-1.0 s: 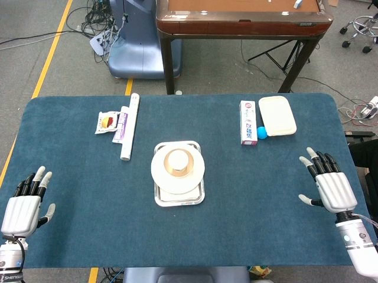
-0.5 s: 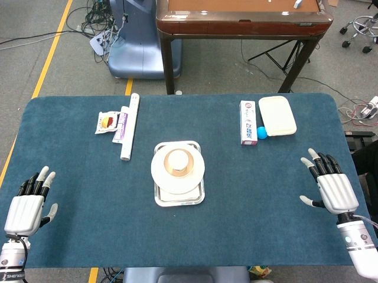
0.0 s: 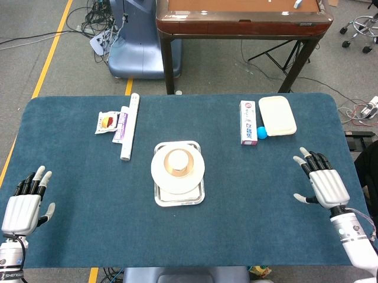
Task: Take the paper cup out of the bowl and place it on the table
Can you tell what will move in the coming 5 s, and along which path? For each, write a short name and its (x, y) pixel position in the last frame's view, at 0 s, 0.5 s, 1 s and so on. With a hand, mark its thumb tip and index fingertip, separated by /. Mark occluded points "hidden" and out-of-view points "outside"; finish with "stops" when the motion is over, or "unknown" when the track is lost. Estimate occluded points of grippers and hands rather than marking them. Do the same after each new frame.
left robot hand: (53, 203)/(50, 172) (50, 201)/(46, 170) (49, 202)/(44, 170) (47, 202)/(43, 170) (48, 202)/(44, 171) (47, 203)/(42, 171) (46, 204)/(41, 172) (46, 205)/(41, 172) (47, 205)/(41, 172) (47, 205)/(43, 172) (50, 205)/(46, 173)
right robot hand: (294, 195)/(294, 157) (277, 175)/(274, 139) (252, 167)/(244, 132) (224, 167)/(213, 133) (204, 167)/(191, 135) (188, 171)/(174, 140) (183, 172)/(169, 141) (182, 173)/(170, 149) (181, 173)/(171, 150) (180, 170)/(169, 148) (185, 169)/(177, 147)

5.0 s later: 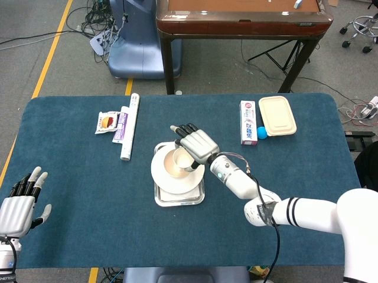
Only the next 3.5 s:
white paper cup: (184, 159) (215, 166) (223, 175) (222, 179) stops
right robot hand: (185, 169)/(177, 147) (216, 177)/(208, 153) (224, 186)/(217, 163) (223, 190)/(215, 168) (227, 190)/(214, 163) (239, 185)/(226, 152) (261, 183)/(254, 146) (276, 187)/(275, 150)

